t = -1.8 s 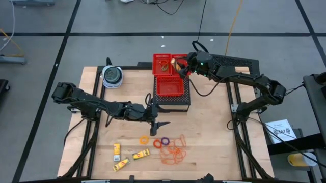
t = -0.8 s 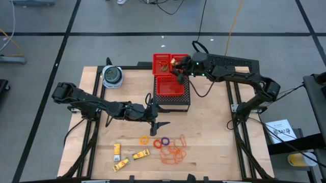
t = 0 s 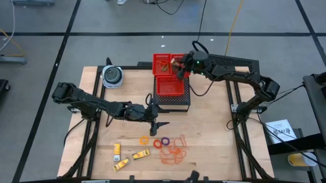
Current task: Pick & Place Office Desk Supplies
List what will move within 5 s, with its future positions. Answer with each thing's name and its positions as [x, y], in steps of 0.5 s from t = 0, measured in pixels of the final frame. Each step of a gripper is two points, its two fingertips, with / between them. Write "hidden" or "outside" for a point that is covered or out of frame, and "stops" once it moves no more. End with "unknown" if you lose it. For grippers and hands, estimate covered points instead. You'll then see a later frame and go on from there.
orange coil hair tie: [144, 140] [144, 140] [144, 140] [144, 140] [144, 140] [144, 140] [144, 140] [144, 137] [146, 132] [147, 127] [154, 110]
robot's left gripper: [169, 113]/[170, 123] [169, 113]/[170, 123] [169, 113]/[170, 123] [169, 113]/[170, 123] [152, 118]/[154, 127] [130, 134]/[135, 141] [139, 132]/[143, 139] [140, 134]/[144, 140] [139, 133]/[140, 135] [144, 128]/[144, 128] [152, 110]/[152, 110]
robot's right gripper: [172, 65]/[174, 61] [176, 60]/[178, 57] [171, 65]/[172, 63] [172, 61]/[173, 60] [178, 74]/[179, 72] [185, 94]/[185, 92] [182, 101]/[183, 100] [183, 101]/[183, 99] [183, 101]/[183, 99] [185, 99]/[185, 97] [196, 99]/[196, 97]

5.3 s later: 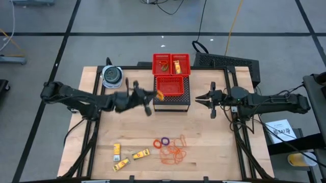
orange coil hair tie: [159, 95] [159, 66] [163, 61] [159, 66] stops
red coil hair tie: [157, 144] [157, 144] [157, 144] [157, 144] [157, 144] [157, 144] [157, 144] [157, 144] [157, 144] [157, 141] [157, 137]
robot's left gripper: [158, 91]/[159, 92] [156, 61]/[156, 62] [161, 57]/[162, 59] [159, 58]/[163, 61] [167, 90]/[167, 95] [158, 129]/[157, 135] [157, 136]/[156, 142] [156, 138]/[156, 143] [156, 136]/[156, 141] [154, 136]/[154, 138] [155, 134]/[155, 135]

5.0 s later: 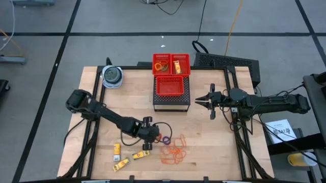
red coil hair tie: [157, 137] [161, 127] [162, 108] [161, 86] [159, 64] [160, 62] [161, 61] [159, 63] [146, 73] [139, 80] hidden
robot's left gripper: [155, 134]/[155, 135] [158, 125]/[158, 126] [164, 107]/[164, 109] [163, 89]/[163, 90] [155, 63]/[156, 64] [152, 54]/[153, 55] [159, 60]/[159, 61] [157, 59]/[159, 60] [156, 58]/[162, 63] [140, 68]/[146, 72] [136, 77]/[143, 79]

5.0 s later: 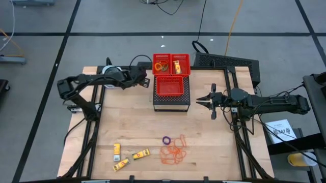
red coil hair tie: hidden hidden hidden hidden hidden hidden [152, 62] [155, 64] [157, 67] [159, 69] [159, 69]
robot's left gripper: [136, 77]/[143, 79] [138, 82]/[144, 84] [138, 85]/[142, 86] [139, 86]/[139, 86] [141, 81]/[141, 81] [146, 70]/[146, 70] [152, 62]/[153, 62] [159, 63]/[160, 63] [158, 63]/[162, 66] [151, 86]/[151, 91] [137, 130]/[136, 136]

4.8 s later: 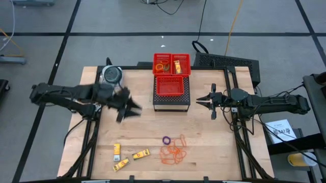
small yellow box: [117, 152] [117, 152] hidden hidden [120, 150] [130, 140] [148, 123] [167, 113] [172, 115] stops
robot's left gripper: [142, 110]/[141, 116] [133, 149]/[134, 155] [114, 153]/[121, 155] [111, 151]/[119, 152] [116, 146]/[123, 148] [125, 139]/[127, 140] [149, 118]/[151, 120] [170, 110]/[171, 114] [175, 114]/[176, 117] [175, 113]/[176, 117] [175, 110]/[176, 115]
robot's right gripper: [197, 101]/[197, 100] [197, 101]/[197, 100] [197, 101]/[197, 100] [197, 102]/[197, 100] [197, 101]/[197, 100] [197, 101]/[197, 100] [196, 104]/[196, 102] [188, 117]/[187, 115] [180, 121]/[178, 112] [170, 122]/[168, 112] [170, 120]/[169, 115]

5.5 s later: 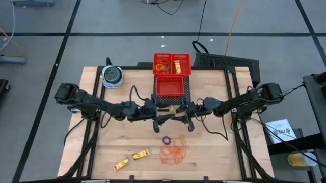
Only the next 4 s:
small yellow box: [172, 111] [174, 95] [177, 80] [181, 64] [180, 66] [179, 68] stops
robot's left gripper: [173, 105]/[175, 115] [170, 101]/[173, 112] [162, 90]/[168, 99] [162, 92]/[168, 100] [161, 92]/[167, 100] [161, 92]/[167, 100] [160, 94]/[166, 102] [160, 106]/[164, 116] [141, 141]/[143, 149]
robot's right gripper: [170, 117]/[169, 113] [176, 97]/[176, 93] [176, 91]/[176, 88] [182, 68]/[185, 66] [185, 66]/[188, 64] [181, 68]/[186, 63] [177, 77]/[180, 71] [184, 103]/[181, 96] [185, 117]/[181, 109]

